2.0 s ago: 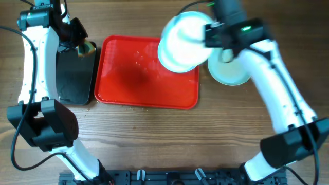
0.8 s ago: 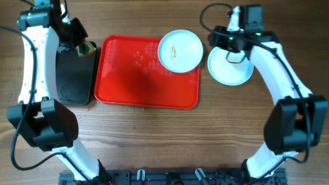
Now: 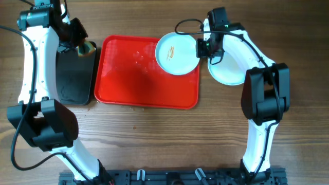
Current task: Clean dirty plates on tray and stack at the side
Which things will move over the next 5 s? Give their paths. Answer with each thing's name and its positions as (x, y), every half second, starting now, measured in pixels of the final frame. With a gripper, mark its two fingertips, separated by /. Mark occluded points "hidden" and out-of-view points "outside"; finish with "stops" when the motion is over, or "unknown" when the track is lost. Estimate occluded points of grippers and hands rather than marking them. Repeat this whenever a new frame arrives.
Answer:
light blue plate: (177, 53) (175, 62) (166, 63) (157, 64) (152, 65) (146, 66) (138, 64) (138, 64) (139, 64) (139, 64) (135, 66)
green and yellow sponge: (86, 49) (86, 49) (86, 49) (87, 49) (91, 49) (123, 52) (134, 59) (135, 62) (136, 65) (147, 69) (135, 73)
robot's left gripper: (82, 41)/(82, 41) (82, 41)/(82, 41) (83, 43)/(83, 43) (83, 42)/(83, 42) (89, 42)/(89, 42) (122, 44)/(122, 44) (133, 51)/(133, 51) (132, 70)/(132, 70) (137, 55)/(137, 54) (149, 65)/(149, 65) (131, 68)/(131, 68)
robot's right gripper: (200, 53)/(200, 53) (177, 71)/(185, 70) (155, 66)/(156, 66) (131, 70)/(133, 70) (164, 47)/(177, 49) (166, 62)/(167, 63) (159, 66)/(159, 66) (159, 67)/(159, 67) (161, 64)/(161, 64) (160, 64)/(161, 64) (154, 67)/(155, 67)

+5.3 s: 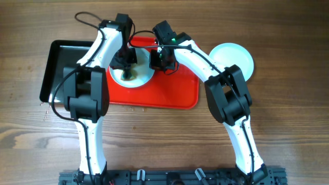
light blue plate: (132, 67) (134, 59) (135, 63) (136, 65) (163, 48) (170, 38) (176, 44) (222, 57) (231, 63) stops
green and yellow sponge: (127, 75) (125, 60) (118, 48) (106, 47) (104, 49) (104, 49) (104, 49) (103, 50) (84, 58) (77, 67) (75, 74)
robot's left gripper: (127, 69)/(127, 69) (123, 53)/(123, 53) (127, 51)/(127, 51) (101, 39)/(101, 39) (101, 43)/(101, 43) (101, 43)/(101, 43) (101, 44)/(101, 43) (100, 44)/(100, 44) (85, 51)/(85, 51) (61, 73)/(82, 61) (67, 43)/(91, 29)
robot's right gripper: (154, 68)/(154, 68) (156, 65)/(156, 65) (157, 66)/(158, 66) (155, 66)/(155, 66) (188, 40)/(188, 40) (184, 36)/(185, 36) (193, 43)/(193, 43) (256, 58)/(256, 58) (237, 63)/(248, 68) (195, 50)/(212, 51) (204, 13)/(232, 13)

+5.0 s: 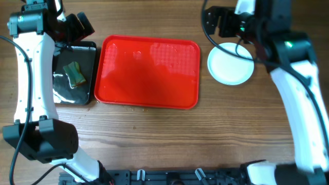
robot's left gripper: (67, 43)/(91, 29) (68, 43)/(92, 29) (68, 43)/(92, 29) (68, 43)/(92, 29) (68, 43)/(92, 29) (72, 45)/(100, 34) (76, 99)/(101, 93) (75, 100)/(102, 96) stops
robot's right gripper: (204, 13)/(232, 13) (227, 15)/(261, 14) (238, 69)/(268, 65) (229, 95)/(255, 92) stops

